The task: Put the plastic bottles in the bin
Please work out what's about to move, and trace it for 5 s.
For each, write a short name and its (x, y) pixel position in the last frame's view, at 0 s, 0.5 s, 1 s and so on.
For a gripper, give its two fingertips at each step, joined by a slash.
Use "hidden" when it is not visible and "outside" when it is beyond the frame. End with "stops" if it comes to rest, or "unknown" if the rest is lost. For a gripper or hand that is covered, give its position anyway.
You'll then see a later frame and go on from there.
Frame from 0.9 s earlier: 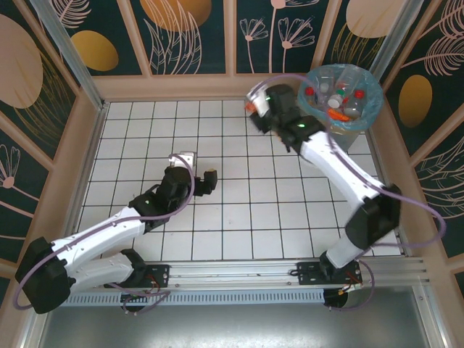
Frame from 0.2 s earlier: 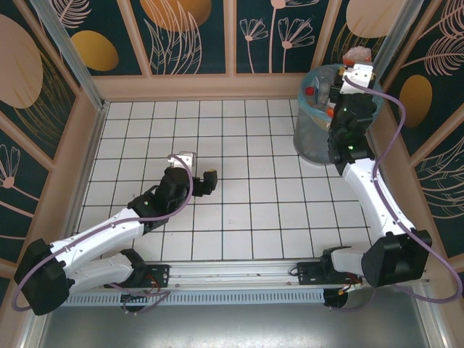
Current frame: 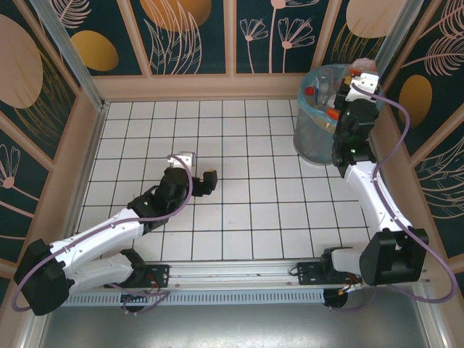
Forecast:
plastic bottle with orange label: (362, 71) (362, 80) (352, 98) (346, 109) (346, 111) (346, 112) hidden (346, 113) stops
clear bottle with green cap: (347, 80) (347, 80) (350, 82) (351, 83) hidden (352, 86) stops
robot's left gripper: (185, 167)/(212, 169) (187, 168)/(213, 169) (187, 169)/(213, 171) (189, 171)/(215, 173) (190, 171)/(216, 173) (190, 169)/(216, 172) (166, 137)/(194, 134) (110, 164)/(135, 151) (119, 161)/(144, 154) (123, 159)/(148, 154) (123, 159)/(148, 154)
robot's right gripper: (355, 78)/(371, 80) (354, 85)/(372, 89) (345, 97)/(364, 102) (363, 60)/(385, 68) (345, 90)/(357, 94) (343, 95)/(357, 101) (327, 107)/(346, 111) (303, 167)/(320, 166) (313, 168)/(331, 167) (322, 157)/(348, 162) (323, 157)/(348, 162)

